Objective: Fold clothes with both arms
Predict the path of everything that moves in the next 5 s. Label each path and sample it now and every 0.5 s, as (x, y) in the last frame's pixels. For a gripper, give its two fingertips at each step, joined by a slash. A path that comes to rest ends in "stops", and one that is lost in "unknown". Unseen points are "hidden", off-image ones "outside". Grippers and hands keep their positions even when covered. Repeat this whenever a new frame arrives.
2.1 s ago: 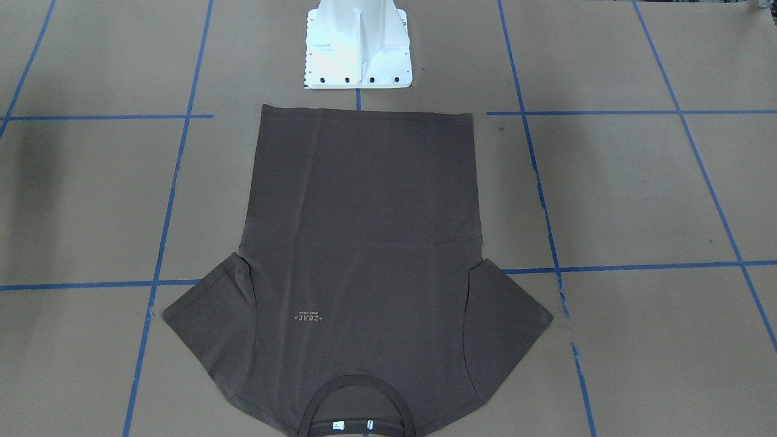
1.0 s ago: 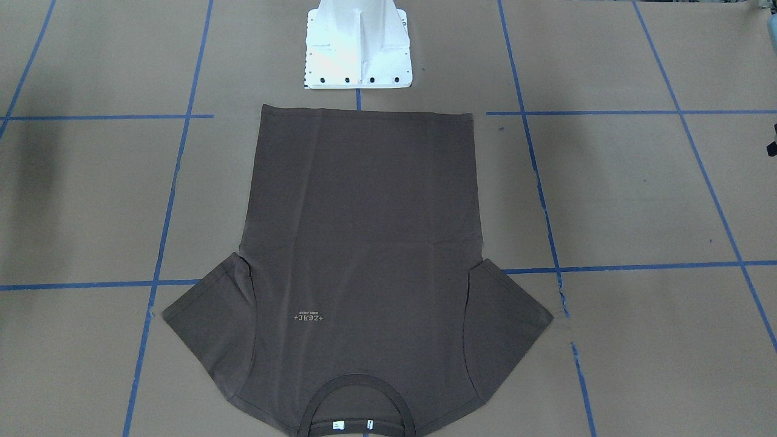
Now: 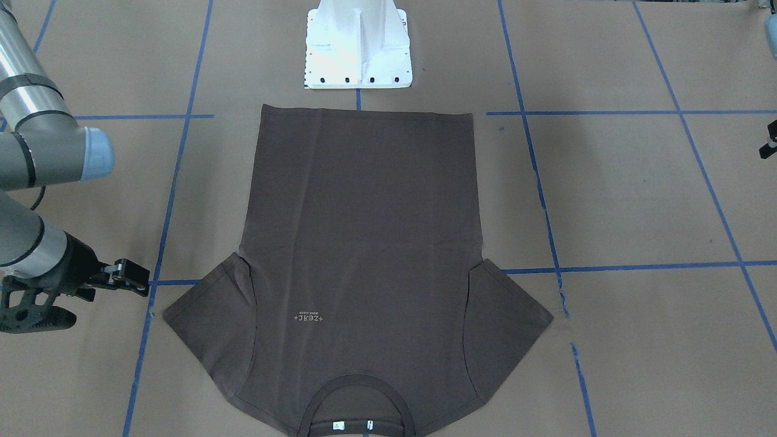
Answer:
robot's left gripper: outside/(763, 156) outside/(763, 156) outside/(761, 155) outside/(758, 155) outside/(757, 154) outside/(754, 151) outside/(748, 146) (760, 178)/(716, 164) (650, 225)/(610, 221) (600, 266)/(561, 270) (586, 306)/(550, 312)
robot's right gripper: (170, 307)/(123, 306) (186, 322)/(148, 316) (184, 317)/(154, 312) (174, 313)/(166, 312) (191, 310)/(190, 310) (256, 316)/(255, 316) (281, 333)/(278, 332) (305, 335)/(273, 327) (282, 317)/(237, 308) (229, 298)/(186, 289) (213, 283)/(172, 275)

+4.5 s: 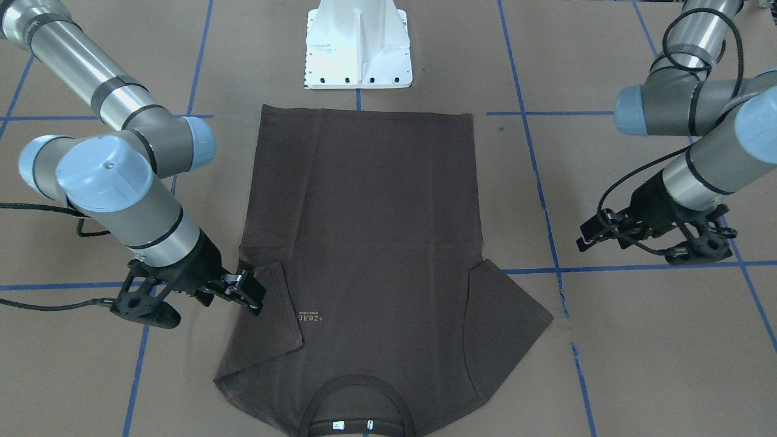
robot's left gripper: (599, 267)/(560, 271) (586, 308)/(550, 314) (568, 316)/(538, 321) (556, 314)/(535, 317) (553, 314)/(535, 317) (553, 314)/(536, 317) (549, 316)/(539, 318) (526, 319)/(525, 319) (486, 316)/(485, 316) (456, 315)/(455, 315) (453, 320)/(450, 320)
robot's right gripper: (228, 297)/(185, 288) (213, 283)/(172, 275) (204, 276)/(163, 269) (197, 270)/(157, 263) stops

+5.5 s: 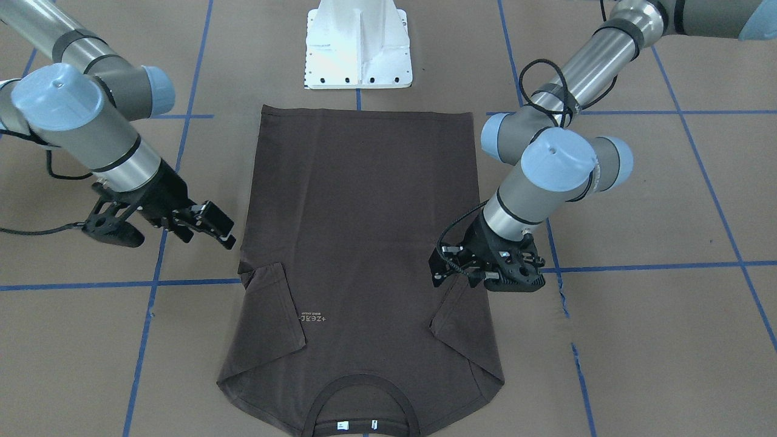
robot's left gripper: (469, 274)/(436, 272) (470, 227)/(438, 226) (483, 214)/(452, 213) (478, 210)/(446, 210) (473, 207)/(441, 207) (473, 207)/(441, 207) (459, 180)/(427, 181) (476, 130)/(447, 132) (474, 114)/(447, 117) (475, 114)/(451, 117) (474, 116)/(456, 119)
robot's right gripper: (243, 235)/(206, 228) (286, 157)/(255, 150) (280, 114)/(255, 105) (276, 109)/(254, 100) (278, 109)/(259, 102) (270, 109)/(270, 109) (272, 107)/(271, 107) stops

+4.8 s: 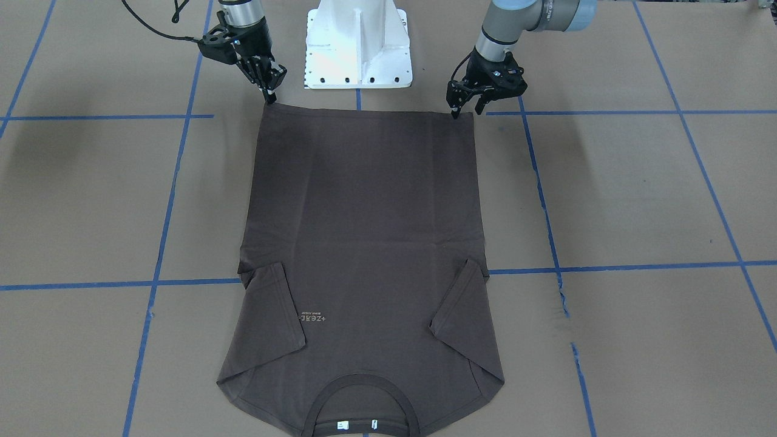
dark brown T-shirt: (362, 274) (362, 273) (357, 255) (352, 236) (353, 252) (354, 269) (354, 278) (354, 287) stops
robot's left gripper: (475, 115)/(453, 119) (471, 118)/(459, 120) (456, 104)/(456, 104) (441, 59)/(441, 59) (448, 84)/(448, 84) (456, 185)/(456, 185) (481, 255)/(481, 255) (484, 290)/(483, 290) (496, 307)/(491, 309) (503, 298)/(488, 302) (504, 290)/(488, 294)
robot's right gripper: (273, 102)/(272, 102) (273, 100)/(273, 100) (267, 97)/(267, 97) (245, 65)/(245, 65) (244, 86)/(244, 85) (244, 188)/(243, 188) (221, 277)/(220, 276) (220, 322)/(220, 322) (227, 332)/(226, 331) (248, 305)/(223, 293) (235, 235)/(211, 222)

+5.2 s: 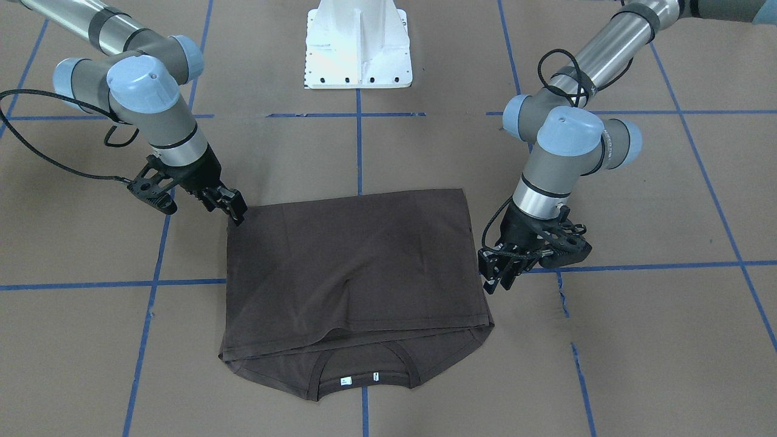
dark brown T-shirt: (354, 288) (354, 288) (354, 288) (354, 288) (349, 281) (334, 251) (317, 218) (301, 185) stops
robot's left gripper: (503, 290)/(488, 293) (503, 289)/(488, 292) (504, 289)/(489, 292) (505, 289)/(489, 292) (504, 289)/(489, 292) (493, 272)/(478, 275) (479, 241)/(464, 244) (449, 192)/(434, 195) (435, 163)/(420, 168) stops
robot's right gripper: (238, 223)/(214, 210) (245, 217)/(222, 205) (241, 213)/(227, 206) (232, 207)/(232, 207) (230, 190)/(230, 189) (237, 120)/(237, 120) (253, 43)/(251, 43) (254, 66)/(225, 56) (231, 106)/(201, 92) (227, 116)/(197, 101) (222, 117)/(193, 103)

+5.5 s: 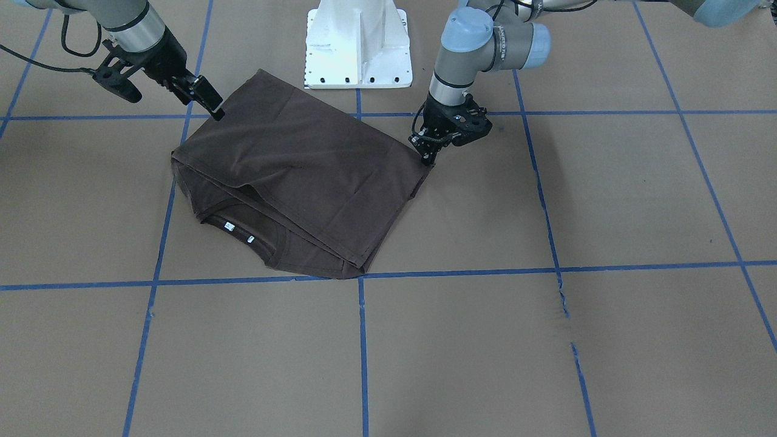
dark brown T-shirt: (299, 181) (299, 181) (299, 181) (299, 181) (299, 181) (298, 181) (299, 182) (310, 190) (344, 216) (352, 239) (357, 252)
robot's left gripper: (427, 165)/(423, 167) (428, 169)/(426, 170) (434, 163)/(425, 166) (434, 163)/(420, 169) (437, 167)/(423, 173) (435, 168)/(424, 173) (425, 168)/(424, 168) (441, 182)/(440, 182) (463, 267)/(462, 268) (455, 350)/(450, 352) (468, 318)/(448, 322)
robot's right gripper: (220, 118)/(191, 103) (218, 119)/(189, 104) (217, 120)/(188, 104) (216, 120)/(187, 105) (216, 121)/(187, 105) (217, 120)/(188, 105) (217, 120)/(188, 105) (215, 123)/(186, 108) (214, 135)/(186, 119) (227, 145)/(199, 130) (269, 159)/(240, 145)

